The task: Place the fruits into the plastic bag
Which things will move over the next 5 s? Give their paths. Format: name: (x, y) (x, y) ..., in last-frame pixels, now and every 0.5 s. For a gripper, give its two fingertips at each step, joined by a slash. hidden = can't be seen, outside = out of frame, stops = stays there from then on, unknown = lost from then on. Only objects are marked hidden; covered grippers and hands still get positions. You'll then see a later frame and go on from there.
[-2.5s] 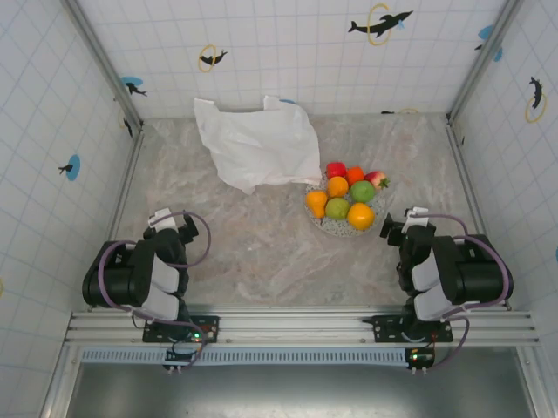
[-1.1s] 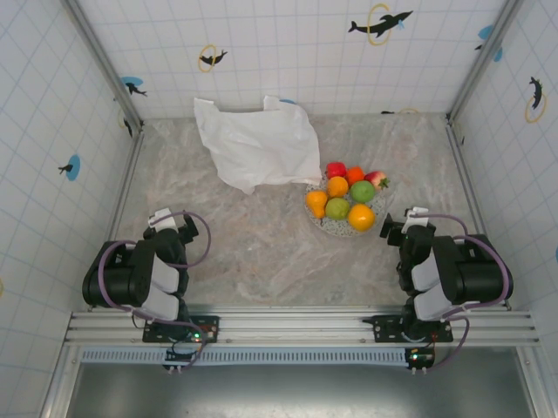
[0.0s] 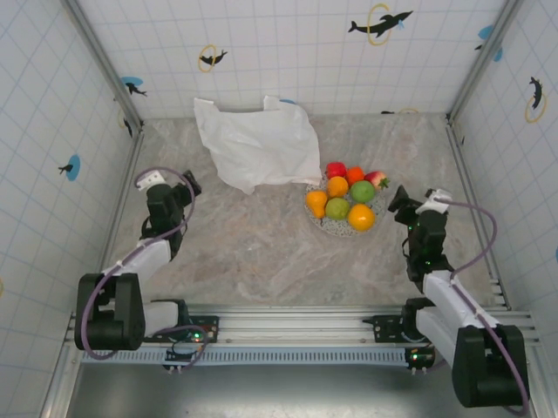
white plastic bag: (261, 146) (261, 146) (258, 149) (248, 158) (239, 170) (233, 186) (233, 189) (232, 190) (224, 199) (223, 206) (226, 205)
robot's left gripper: (167, 188)/(190, 172) (216, 189)/(237, 176) (233, 176)/(238, 174) (212, 157)/(212, 157) (205, 171)/(205, 171) (153, 169)/(182, 168) (179, 171)/(206, 156) (186, 182)/(212, 167) (187, 196)/(212, 182) (211, 201)/(240, 194) (222, 188)/(250, 187)
robot's right gripper: (400, 187)/(428, 198) (345, 197)/(374, 196) (346, 203)/(376, 202) (348, 190)/(381, 187) (339, 180)/(371, 174) (327, 189)/(358, 183) (294, 201)/(319, 191) (276, 186)/(286, 181) (262, 225)/(265, 224) (254, 249)/(264, 241) (280, 242)/(293, 233)

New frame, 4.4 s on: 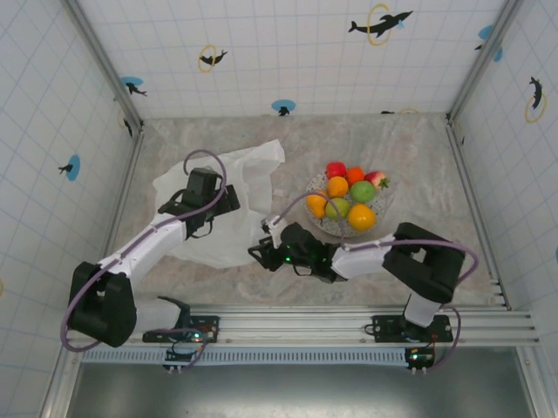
white plastic bag: (222, 206) (226, 205) (229, 204) (233, 203) (231, 205) (231, 207) (231, 208) (232, 207) (233, 207) (236, 209) (238, 211)
large orange: (361, 216) (361, 216) (361, 216) (361, 216) (361, 216) (361, 216) (361, 216) (361, 215) (345, 214) (299, 229) (274, 222)
robot's left gripper: (207, 204)/(234, 195) (220, 191)/(250, 189) (235, 186)/(235, 186) (222, 165)/(222, 165) (222, 171)/(222, 171) (232, 175)/(232, 175) (230, 180)/(230, 180) (232, 180)/(232, 180) (232, 180)/(232, 180) (235, 179)/(235, 179) (241, 184)/(241, 184)
robot's right gripper: (249, 250)/(259, 242) (276, 243)/(289, 234) (299, 229)/(316, 221) (310, 225)/(333, 214) (325, 213)/(353, 205) (351, 219)/(382, 214) (348, 222)/(377, 215) (349, 222)/(371, 215) (347, 209)/(370, 202) (289, 246)/(305, 231) (261, 229)/(277, 214)

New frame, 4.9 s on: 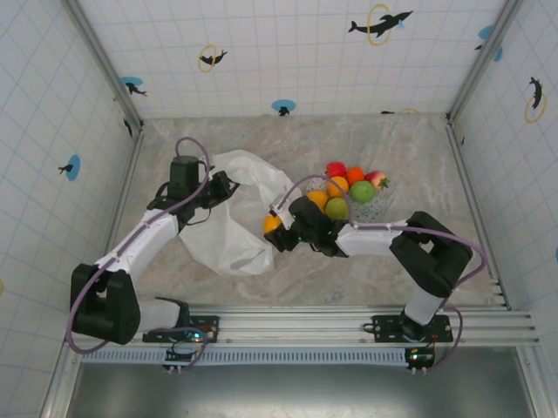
large orange: (276, 226) (266, 202) (258, 198) (238, 217) (223, 227) stops
robot's left gripper: (238, 183)/(238, 183) (248, 184)/(248, 184) (253, 184)/(253, 184) (247, 183)/(247, 183) (242, 180)/(242, 180) (242, 187)/(242, 187) stops
robot's right gripper: (266, 236)/(281, 220) (250, 204)/(269, 195) (241, 208)/(259, 205) (230, 210)/(250, 205) (242, 215)/(263, 207) (268, 221)/(292, 207) (285, 215)/(310, 202) (328, 208)/(358, 204) (325, 213)/(352, 208) (328, 212)/(347, 208) (331, 211)/(349, 206)

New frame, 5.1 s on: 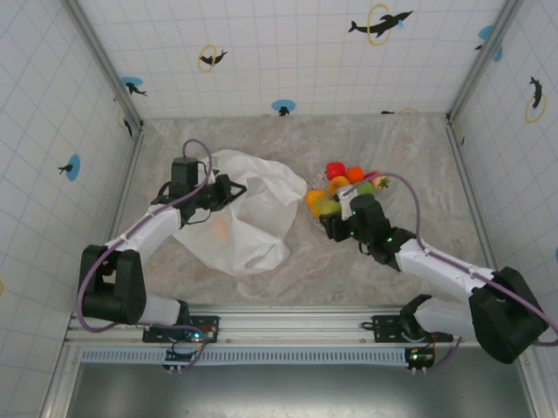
green pear: (329, 207) (277, 220) (254, 207) (251, 197) (246, 201) (241, 204) (240, 203) (239, 203) stops
robot's right gripper: (321, 217)/(338, 210) (278, 233)/(290, 221) (250, 216)/(264, 206) (238, 201)/(255, 194) (228, 202)/(250, 194) (244, 209)/(266, 197) (254, 216)/(275, 200) (273, 215)/(297, 198) (305, 203)/(332, 191) (316, 213)/(341, 207) (304, 206)/(329, 200)

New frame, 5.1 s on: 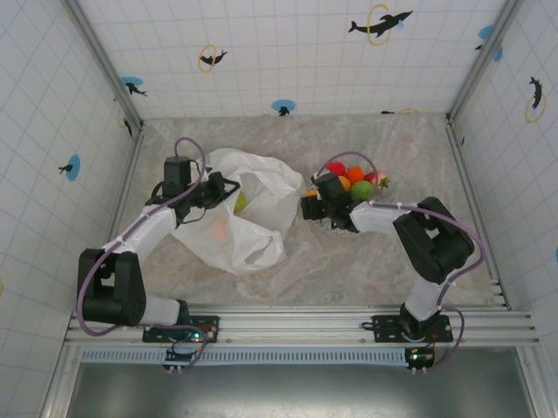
green pear: (235, 202) (235, 202) (235, 202) (235, 202) (238, 202) (247, 201) stops
yellow-orange pear: (316, 203) (316, 201) (321, 194) (310, 219) (287, 222) (274, 213) (266, 196) (259, 184) (257, 183) stops
robot's left gripper: (239, 185)/(239, 185) (238, 185)/(238, 185) (238, 185)/(238, 185) (239, 183)/(239, 183) (247, 185)/(247, 185) (251, 180)/(251, 180) (252, 184)/(252, 184) (250, 184)/(250, 184) (248, 183)/(248, 183) stops
robot's right gripper: (303, 203)/(326, 199) (306, 200)/(323, 197) (312, 194)/(330, 190) (301, 221)/(317, 212) (278, 227)/(292, 216) (265, 218)/(279, 207) (250, 199)/(266, 192) (246, 178)/(263, 176) (239, 173)/(262, 171) (247, 191)/(271, 184) (259, 216)/(280, 201)

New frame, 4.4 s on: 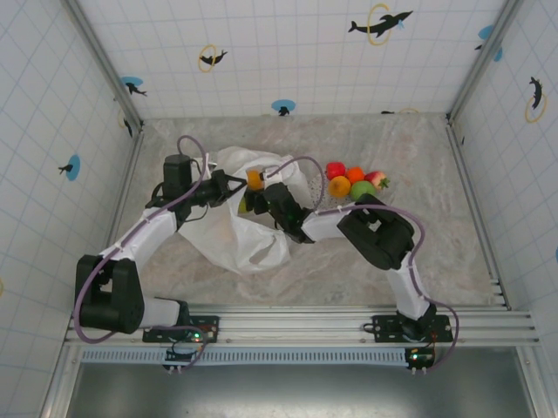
round green fruit: (362, 192) (362, 192) (362, 192) (362, 192) (362, 192) (362, 192) (362, 192) (362, 192) (362, 192) (350, 195) (303, 204)
robot's right gripper: (245, 188)/(269, 182) (256, 213)/(278, 199) (275, 220)/(296, 202) (299, 203)/(324, 186) (344, 185)/(374, 177) (354, 197)/(383, 192) (351, 198)/(377, 194) (350, 197)/(373, 193) (354, 197)/(373, 194) (338, 202)/(357, 196) (287, 230)/(301, 217)

